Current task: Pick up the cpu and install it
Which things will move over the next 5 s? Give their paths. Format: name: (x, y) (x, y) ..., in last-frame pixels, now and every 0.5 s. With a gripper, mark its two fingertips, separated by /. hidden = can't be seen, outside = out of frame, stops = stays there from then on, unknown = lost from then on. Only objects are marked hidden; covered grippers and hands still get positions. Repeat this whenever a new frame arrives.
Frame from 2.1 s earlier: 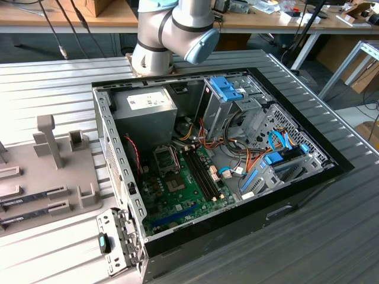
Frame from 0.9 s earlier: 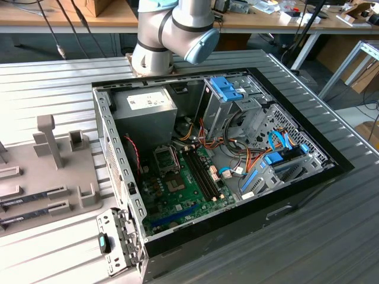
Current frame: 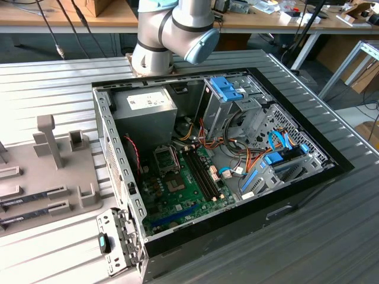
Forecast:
gripper: outside outside outside outside outside outside outside outside (2, 78)/outside (10, 77)/outside (16, 76)/outside

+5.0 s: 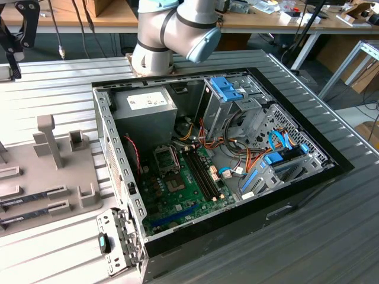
square silver CPU chip: (0, 73) (5, 73) (11, 73) (18, 73) (24, 73) (29, 72) (33, 72) (38, 72) (43, 72) (48, 72) (52, 71)
gripper: (16, 76)/outside (22, 76)/outside (28, 76)/outside (35, 75)/(2, 78) (41, 75)/(9, 77) (44, 74)/(13, 77) (48, 74)/(17, 77) (53, 74)/(23, 77) (57, 74)/(27, 76) (62, 73)/(33, 76) (67, 73)/(37, 76)

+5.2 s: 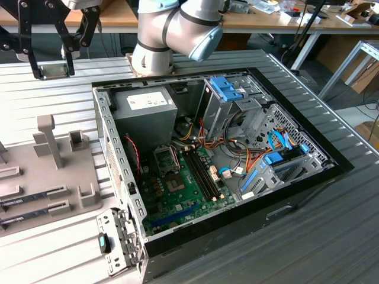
square silver CPU chip: (54, 71) (58, 71) (61, 70) (66, 70) (70, 70) (74, 70) (78, 70) (83, 70) (87, 70) (90, 70) (93, 70)
gripper: (68, 73)/(39, 76) (73, 73)/(44, 75) (75, 73)/(47, 75) (80, 72)/(52, 75) (83, 72)/(56, 75) (88, 72)/(61, 74) (92, 72)/(65, 74) (97, 72)/(70, 74) (100, 72)/(74, 74) (103, 72)/(77, 74) (107, 72)/(82, 74)

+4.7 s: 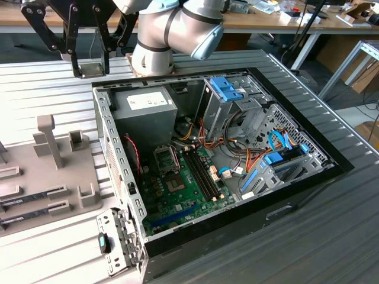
square silver CPU chip: (91, 70) (95, 70) (99, 70) (102, 71) (105, 71) (108, 72) (110, 72) (112, 73) (115, 75) (118, 77) (121, 78)
gripper: (105, 72)/(79, 74) (109, 72)/(83, 74) (111, 72)/(86, 75) (114, 72)/(89, 75) (118, 73)/(93, 75) (120, 73)/(96, 75) (122, 74)/(98, 76) (124, 76)/(100, 78) (126, 77)/(103, 80) (129, 79)/(105, 81) (132, 80)/(109, 83)

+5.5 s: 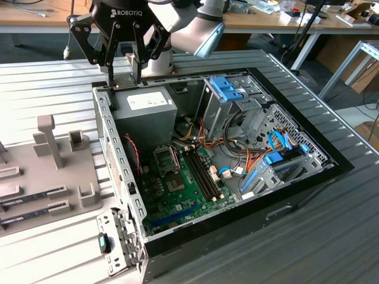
square silver CPU chip: (124, 80) (126, 81) (129, 83) (130, 84) (132, 85) (135, 86) (137, 87) (139, 88) (140, 89) (143, 91) (145, 92)
gripper: (135, 82)/(112, 84) (138, 83)/(115, 86) (140, 84)/(117, 87) (141, 85)/(119, 88) (143, 87)/(121, 90) (145, 88)/(123, 91) (147, 89)/(125, 92) (149, 90)/(128, 93) (151, 91)/(129, 94) (153, 92)/(132, 95) (155, 93)/(134, 96)

